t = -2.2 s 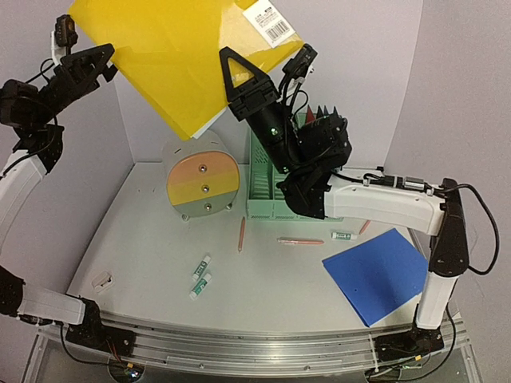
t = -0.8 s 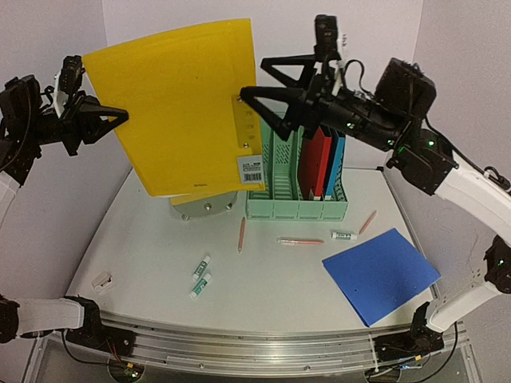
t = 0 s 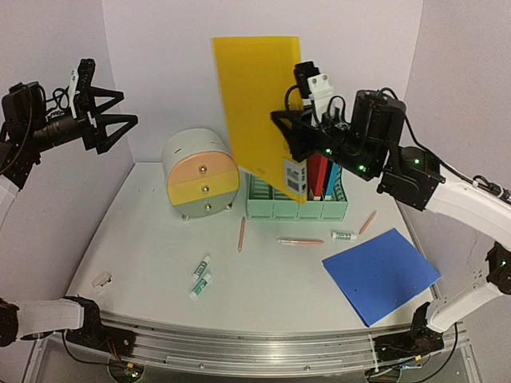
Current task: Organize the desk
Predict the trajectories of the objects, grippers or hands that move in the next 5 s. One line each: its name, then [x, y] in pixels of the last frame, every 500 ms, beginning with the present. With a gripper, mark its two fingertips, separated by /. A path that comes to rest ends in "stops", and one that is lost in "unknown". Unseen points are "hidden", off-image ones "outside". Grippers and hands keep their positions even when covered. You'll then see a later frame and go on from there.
yellow folder: [263, 113] [307, 102] [299, 108] [291, 128] [283, 149] [281, 152] stops
dark blue folder: [381, 275] [381, 275] [381, 275] [381, 275] [381, 275] [381, 275] [381, 275] [381, 275] [381, 275] [369, 284] [360, 290]
robot's left gripper: [124, 95]/[136, 119] [118, 115]/[139, 132] [118, 122]/[140, 139] [120, 130]/[143, 147] [122, 133]/[144, 151] [130, 137]/[148, 159] [167, 158]/[173, 191] [282, 250]/[265, 291] [309, 275]/[289, 307] [316, 298]/[292, 325] [327, 305]/[315, 320]
robot's right gripper: [274, 114]/[279, 112] [300, 98]/[305, 99] [291, 111]/[296, 112] [278, 140]/[282, 139] [283, 153]/[288, 153] [269, 154]/[296, 154] [333, 210]/[359, 215] [397, 228]/[422, 238] [387, 227]/[408, 234] [387, 241]/[405, 249] [378, 246]/[397, 256]

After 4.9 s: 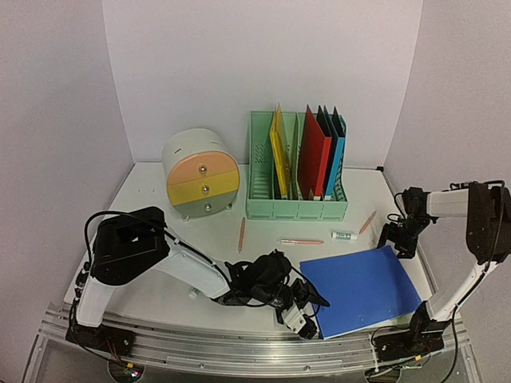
dark blue folder: [360, 290] [361, 290] [361, 289] [365, 281] [357, 260] [344, 242] [321, 235] [308, 229] [305, 228] [309, 231] [333, 206]
robot's left gripper: [328, 305]/[314, 323] [330, 305]/[321, 316] [333, 306]/[332, 307] [351, 279]/[351, 280] [355, 228]/[355, 229] [316, 218]/[316, 219] [296, 212]/[296, 213] [282, 215]/[282, 215] [285, 218]/[285, 219] [291, 225]/[291, 226] [297, 216]/[300, 242]
robot's right gripper: [379, 246]/[397, 256] [377, 242]/[395, 252] [377, 240]/[396, 251] [408, 169]/[434, 185] [400, 125]/[419, 143] [363, 116]/[379, 140] [360, 145]/[373, 179] [373, 193]/[385, 228] [359, 210]/[372, 242] [342, 228]/[343, 232] [378, 191]/[380, 196]

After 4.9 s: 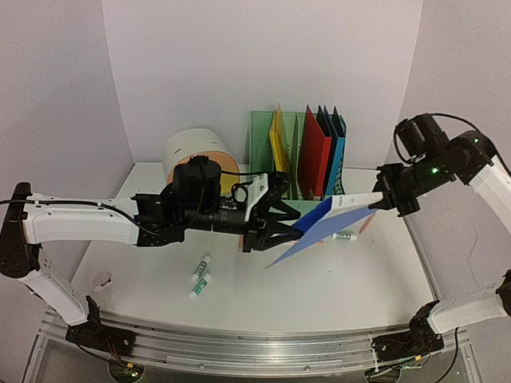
dark blue folder: [329, 221] [358, 107] [282, 79] [254, 75] [257, 92] [257, 108] [255, 120] [253, 131] [260, 147] [266, 150] [267, 150]
robot's left gripper: [299, 217]/[302, 236] [245, 181]/[253, 211] [165, 153]/[184, 167] [159, 171]/[178, 185] [160, 179]/[179, 193] [160, 183]/[178, 197] [158, 188]/[177, 202] [158, 189]/[177, 203] [159, 189]/[177, 204] [171, 185]/[186, 201] [206, 163]/[209, 188]
robot's right gripper: [369, 202]/[370, 206] [375, 73]/[378, 77] [255, 25]/[260, 25] [255, 73]/[260, 72] [257, 61]/[262, 61] [266, 93]/[270, 93] [252, 115]/[256, 115] [254, 134]/[257, 134] [262, 153]/[265, 153] [251, 153]/[278, 151] [289, 139]/[319, 141]

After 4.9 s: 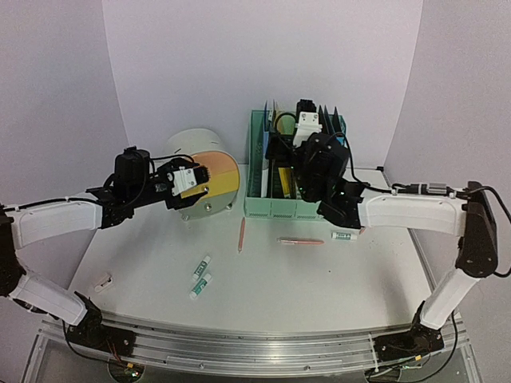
orange drawer: [202, 166] [202, 166] [202, 166] [202, 166] [204, 167] [206, 171] [206, 175] [206, 178] stops
robot's left gripper: [197, 165]/[204, 191] [212, 169]/[211, 185] [207, 171]/[206, 184] [205, 164]/[204, 176] [205, 166]/[205, 172] [212, 182]/[212, 187] [212, 186]/[209, 204] [194, 174]/[192, 210] [114, 221]/[123, 243] [99, 269]/[107, 289] [101, 272]/[106, 285]
robot's right gripper: [272, 129]/[304, 131] [324, 150]/[352, 154] [325, 151]/[354, 153] [324, 151]/[353, 153] [326, 149]/[355, 150] [328, 147]/[358, 148] [334, 141]/[364, 144] [333, 143]/[363, 146] [332, 148]/[363, 150] [330, 158]/[362, 158] [330, 157]/[362, 157]

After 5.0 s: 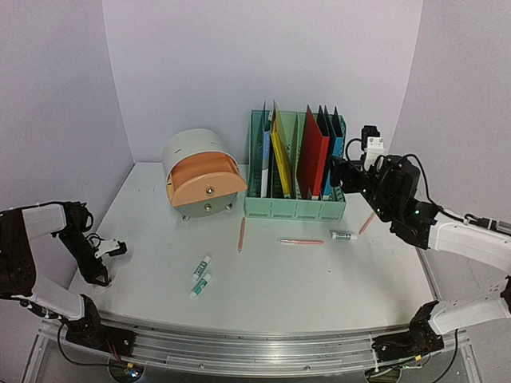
orange drawer: [206, 180] [206, 180] [206, 180] [206, 180] [206, 180] [206, 180] [206, 180] [206, 180] [205, 178] [205, 172] [203, 167]
small pink stapler: [102, 282] [115, 214] [158, 168] [203, 160] [205, 170] [205, 170] [205, 170] [205, 170] hidden hidden hidden
robot's left gripper: [101, 270]/[106, 284] [101, 259]/[103, 263] [159, 134]/[162, 139] [204, 156]/[206, 161] [206, 171]/[208, 176] [206, 172]/[209, 180] [205, 168]/[210, 179] [204, 136]/[209, 149] [197, 200]/[196, 210] [201, 186]/[201, 196] [199, 178]/[200, 187]
robot's right gripper: [330, 157]/[362, 157] [331, 156]/[363, 156] [320, 166]/[350, 165] [316, 166]/[345, 166] [318, 165]/[348, 165] [321, 162]/[351, 163] stops

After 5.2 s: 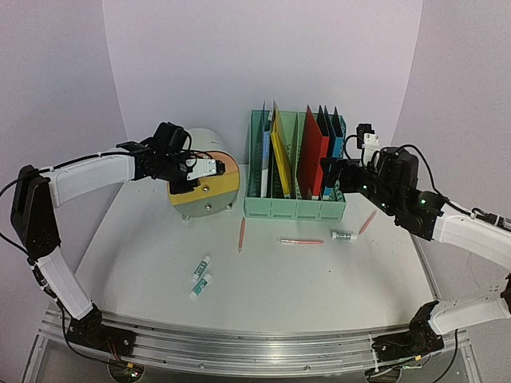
yellow drawer: [204, 187] [204, 187] [204, 187] [204, 187] [204, 186] [205, 188] [207, 194] [209, 200] stops
robot's left gripper: [197, 175]/[198, 185] [196, 181]/[196, 194] [202, 194]/[199, 213] [208, 187]/[203, 203] [209, 185]/[206, 195] [210, 186]/[208, 191] [214, 200]/[212, 206] [218, 212]/[216, 218] [214, 211]/[208, 230] [223, 268]/[221, 283] [196, 277]/[210, 286]

